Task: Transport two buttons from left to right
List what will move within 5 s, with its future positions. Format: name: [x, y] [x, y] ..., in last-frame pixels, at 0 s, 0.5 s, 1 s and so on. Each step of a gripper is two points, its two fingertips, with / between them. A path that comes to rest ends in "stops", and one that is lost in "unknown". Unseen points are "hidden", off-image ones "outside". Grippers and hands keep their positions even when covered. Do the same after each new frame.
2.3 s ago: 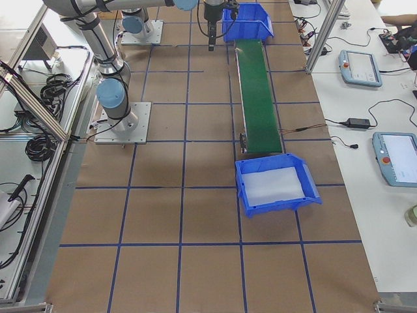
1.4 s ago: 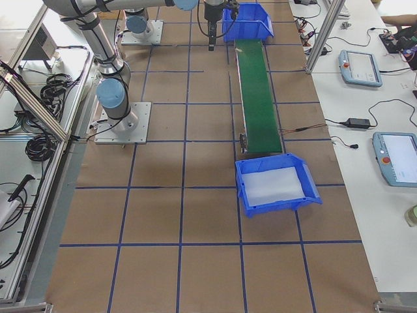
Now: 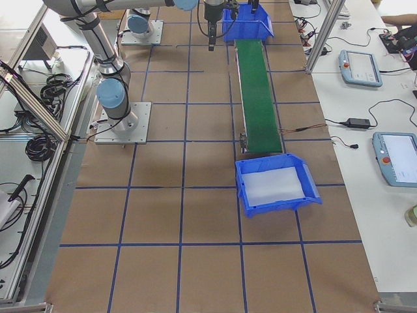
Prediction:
robot's left gripper: [248, 5]/[251, 13] [249, 12]/[252, 20] [251, 16]/[252, 24] [251, 18]/[251, 26] [251, 20]/[251, 27] [251, 20]/[251, 28] [250, 21]/[250, 28] [250, 22]/[250, 30] [251, 24]/[251, 31] [252, 18]/[252, 25] [250, 2]/[250, 9]

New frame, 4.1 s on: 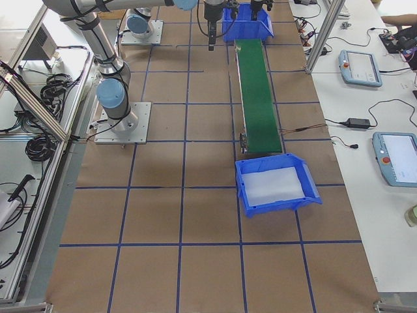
red push button: hidden hidden hidden [251, 16] [252, 31] [253, 45] [253, 49] [253, 50] [253, 52] stops
robot's left gripper: [251, 24]/[251, 31] [252, 16]/[252, 23] [249, 1]/[250, 7] [250, 9]/[251, 16] [254, 32]/[255, 40] [253, 39]/[255, 47] [252, 36]/[253, 46] [252, 19]/[254, 28] [251, 1]/[254, 10] [254, 7]/[257, 15] [256, 12]/[259, 19]
robot's right gripper: [210, 38]/[211, 50] [210, 38]/[211, 50] [210, 38]/[211, 50] [210, 38]/[211, 50] [210, 38]/[211, 50] [210, 38]/[211, 50] [210, 38]/[211, 50] [211, 38]/[211, 50] [212, 38]/[212, 50] [215, 39]/[218, 51] [212, 37]/[220, 49]

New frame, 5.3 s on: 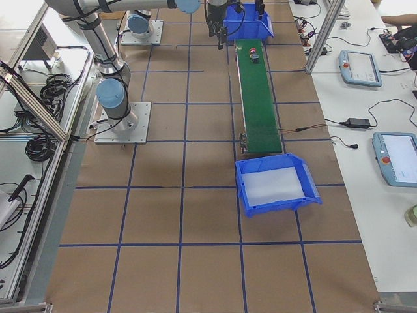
red push button: [254, 55] [254, 57] [255, 59] [255, 61] [255, 63] [256, 64] [258, 66] [261, 67] [265, 68] [269, 65] [271, 69]
robot's left gripper: [256, 14]/[259, 21] [257, 16]/[259, 23] [257, 18]/[260, 25] [257, 19]/[260, 26] [257, 19]/[260, 27] [257, 21]/[260, 28] [257, 21]/[259, 29] [257, 21]/[259, 29] [257, 22]/[259, 29] [258, 23]/[260, 29] [258, 10]/[260, 17]
robot's right gripper: [214, 39]/[225, 50] [215, 50]/[232, 55] [224, 56]/[242, 58] [241, 55]/[258, 55] [246, 61]/[262, 61] [247, 66]/[263, 66] [249, 69]/[264, 69] [253, 70]/[262, 70] [258, 71]/[265, 70] [269, 67]/[277, 67] [269, 63]/[275, 67]

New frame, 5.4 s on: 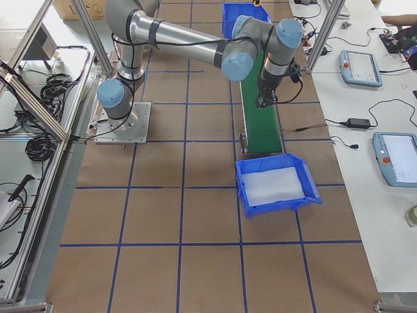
red push button: [263, 101] [264, 128] [265, 154] [266, 175] [264, 179] [264, 183] [264, 185] stops
yellow push button: [257, 2] [257, 17] [257, 32] [256, 43] [253, 45] [253, 47] [252, 48] [253, 50] [253, 51] hidden hidden
robot's left gripper: outside/[256, 6] [255, 11]/[257, 19] [256, 32]/[258, 40] [255, 39]/[257, 47] [251, 37]/[253, 46] [249, 24]/[251, 35] [241, 5]/[241, 15] outside/[226, 2] outside outside outside
robot's right gripper: [260, 96]/[263, 104] [254, 140]/[256, 149] [260, 163]/[262, 172] [263, 172]/[265, 180] [262, 176]/[264, 185] [261, 181]/[263, 189] [260, 182]/[262, 190] [260, 180]/[262, 189] [261, 177]/[264, 191] [269, 157]/[273, 170] [274, 109]/[280, 119]

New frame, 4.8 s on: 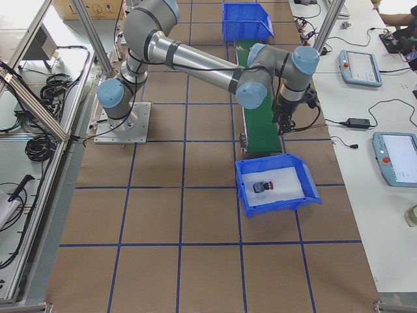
yellow push button: hidden hidden [254, 57] [254, 59] [254, 61] [254, 62] [255, 63] [255, 64] [255, 65] stops
robot's right gripper: [274, 132]/[280, 144] [268, 86]/[273, 97] [253, 65]/[259, 80] [246, 61]/[248, 76] [244, 56]/[246, 71] [241, 47]/[243, 61] [239, 44]/[248, 56] [232, 49]/[247, 56] [230, 57]/[248, 60] [240, 62]/[257, 64] [249, 64]/[265, 66]

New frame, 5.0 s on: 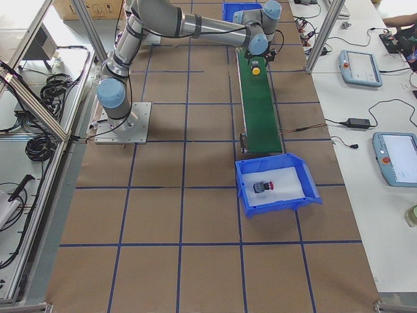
yellow push button: [255, 68] [256, 70] [256, 71] [258, 75] [263, 86] [268, 97] [269, 118] [267, 148] [273, 168] [283, 182] [285, 184]
robot's right gripper: [249, 64]/[265, 66] [248, 66]/[263, 69] [249, 68]/[262, 70] [252, 69]/[260, 70] [259, 69]/[266, 70] [271, 79]/[279, 82] [270, 115]/[275, 122] [267, 149]/[271, 157] [279, 161]/[283, 170] [285, 174]/[290, 183] [287, 178]/[291, 186]

